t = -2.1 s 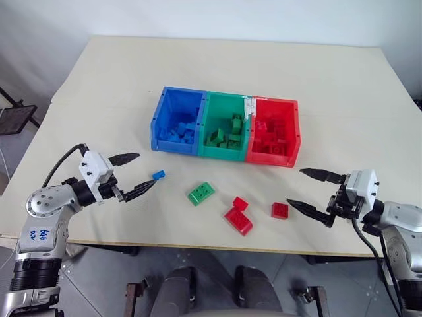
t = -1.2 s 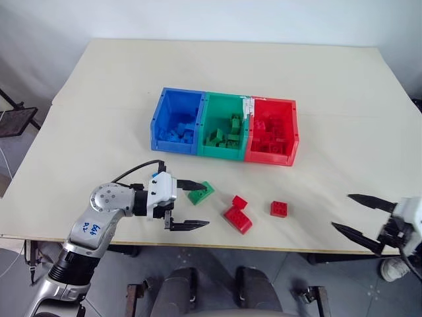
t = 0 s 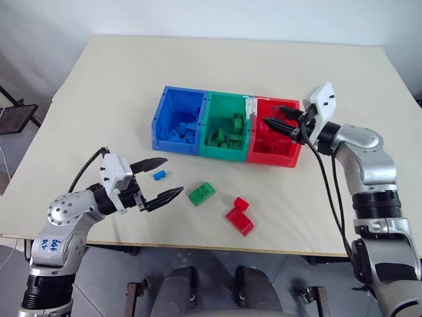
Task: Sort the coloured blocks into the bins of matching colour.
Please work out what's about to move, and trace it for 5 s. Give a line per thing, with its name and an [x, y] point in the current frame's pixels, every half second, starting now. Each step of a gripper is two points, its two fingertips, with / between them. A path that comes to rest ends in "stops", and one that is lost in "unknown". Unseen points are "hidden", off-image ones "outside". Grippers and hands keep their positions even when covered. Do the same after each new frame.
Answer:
square red block: [272, 116] [272, 120] [267, 118] [265, 118] [264, 119] [264, 119] [264, 119] [267, 118] [268, 118] [261, 118] [265, 118]
small red block: [241, 204] [244, 206] [240, 203] [239, 201] [240, 200] [247, 183] [271, 119] [273, 129] [272, 131] [266, 129] [270, 131]
left gripper: [168, 160]/[184, 188] [166, 165]/[181, 195] [194, 180]/[198, 214] [183, 180]/[189, 213] [167, 182]/[176, 214] [161, 177]/[174, 208] [190, 150]/[206, 183] [188, 160]/[199, 191] [171, 181]/[176, 214] [171, 191]/[175, 225] [153, 196]/[162, 229]
right gripper: [274, 108]/[262, 119] [280, 119]/[264, 143] [334, 187]/[318, 215] [303, 191]/[294, 216] [263, 193]/[260, 213] [240, 178]/[237, 193] [277, 111]/[257, 125] [283, 124]/[266, 147] [328, 198]/[318, 230] [266, 195]/[265, 230] [228, 210]/[228, 240]

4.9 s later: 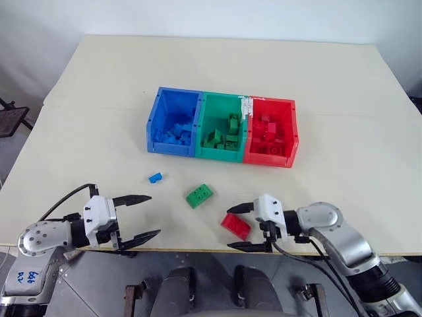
square red block: [265, 118] [264, 118] hidden [263, 119] [265, 122] [264, 122] [267, 123] [272, 124] [273, 123] [270, 123] [268, 123]
small red block: [270, 131] [270, 130] [269, 131] [264, 128] [258, 125] [257, 124] [260, 125] [264, 125] [266, 125] [263, 125] [260, 125]
long curved red block: [236, 227] [239, 213] [274, 119] [281, 115] [280, 115] [279, 115] [282, 116] [287, 117] [289, 117] [285, 116] [282, 116]
green block: [199, 196] [199, 195] [199, 194] [198, 195] [199, 195] [198, 194] [201, 192] [212, 173] [238, 117] [236, 125] [233, 134]
left gripper: [152, 197]/[161, 230] [156, 190]/[166, 223] [186, 163]/[201, 193] [173, 157]/[191, 184] [161, 169]/[175, 197] [174, 183]/[184, 212] [195, 187]/[208, 208] [205, 172]/[213, 182] [226, 118]/[236, 129] [169, 146]/[183, 161] [111, 173]/[131, 193]
right gripper: [227, 211]/[227, 245] [234, 206]/[233, 222] [283, 114]/[266, 124] [287, 121]/[271, 139] [289, 156]/[277, 186] [290, 178]/[284, 213] [275, 179]/[271, 217] [288, 171]/[279, 205] [322, 152]/[299, 175] [303, 159]/[287, 187] [283, 166]/[274, 198]

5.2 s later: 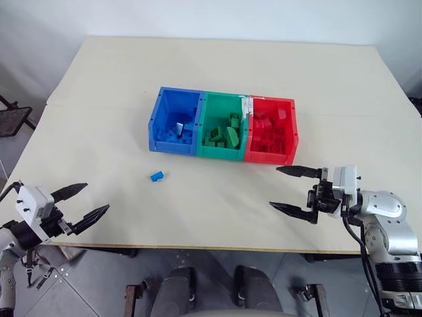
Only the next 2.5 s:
small blue block: [157, 176] [156, 176] [158, 170] [165, 154] [175, 137] [177, 131]
left gripper: [88, 184]/[109, 205] [134, 172]/[149, 190] [157, 164]/[164, 173] [162, 147]/[171, 156] [162, 120]/[179, 137] [154, 120]/[173, 141]
right gripper: [276, 168]/[269, 203] [277, 171]/[271, 205] [286, 170]/[276, 204] [301, 160]/[283, 192] [314, 149]/[290, 178] [313, 146]/[288, 174]

